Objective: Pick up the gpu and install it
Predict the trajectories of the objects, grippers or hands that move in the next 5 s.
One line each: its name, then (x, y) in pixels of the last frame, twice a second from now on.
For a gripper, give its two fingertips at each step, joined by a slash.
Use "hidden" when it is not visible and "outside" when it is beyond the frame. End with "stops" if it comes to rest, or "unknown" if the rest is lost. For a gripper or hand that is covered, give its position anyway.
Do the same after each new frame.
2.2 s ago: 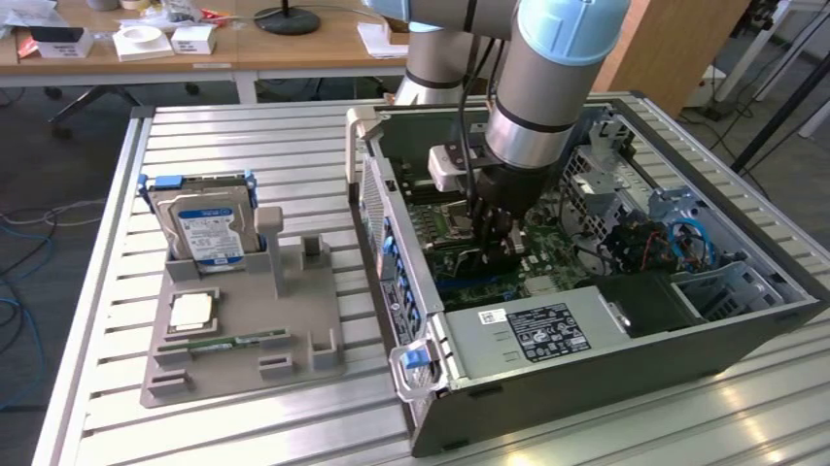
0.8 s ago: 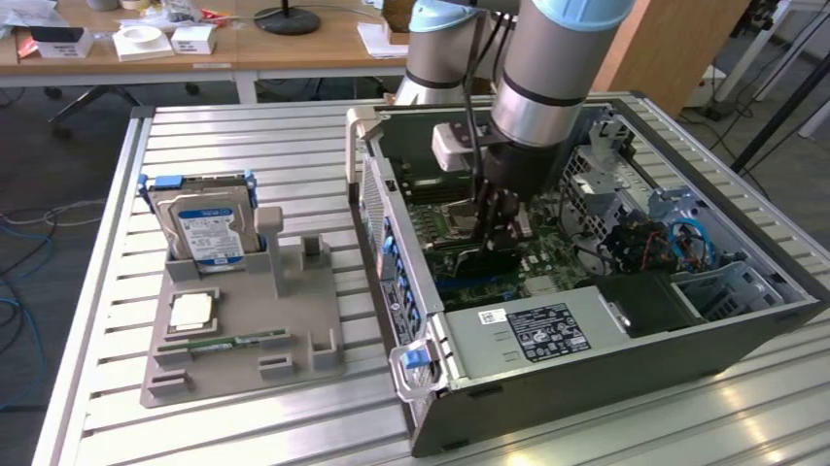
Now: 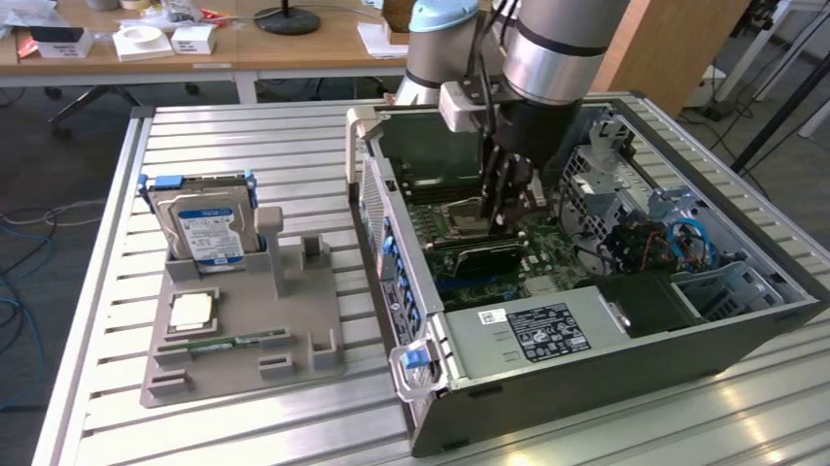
gripper: (487, 218)/(494, 232) (489, 209)/(497, 223) (492, 201)/(500, 215) (493, 199)/(500, 214) (493, 199)/(500, 214) (493, 199)/(500, 214) (495, 204)/(497, 209) stops

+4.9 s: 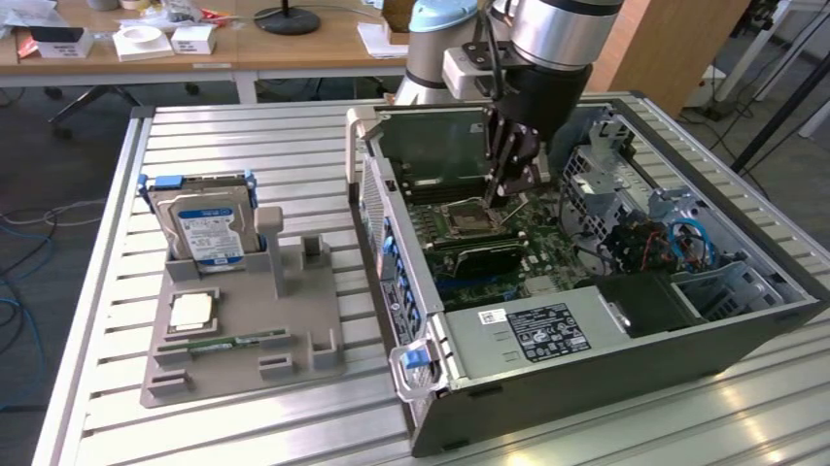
gripper: (494, 204)/(494, 204) (493, 206)/(493, 206) (491, 211)/(491, 211) (490, 213)/(490, 213) (489, 215)/(489, 216) (487, 220)/(487, 220) (485, 225)/(485, 225) (484, 229)/(484, 229) stops

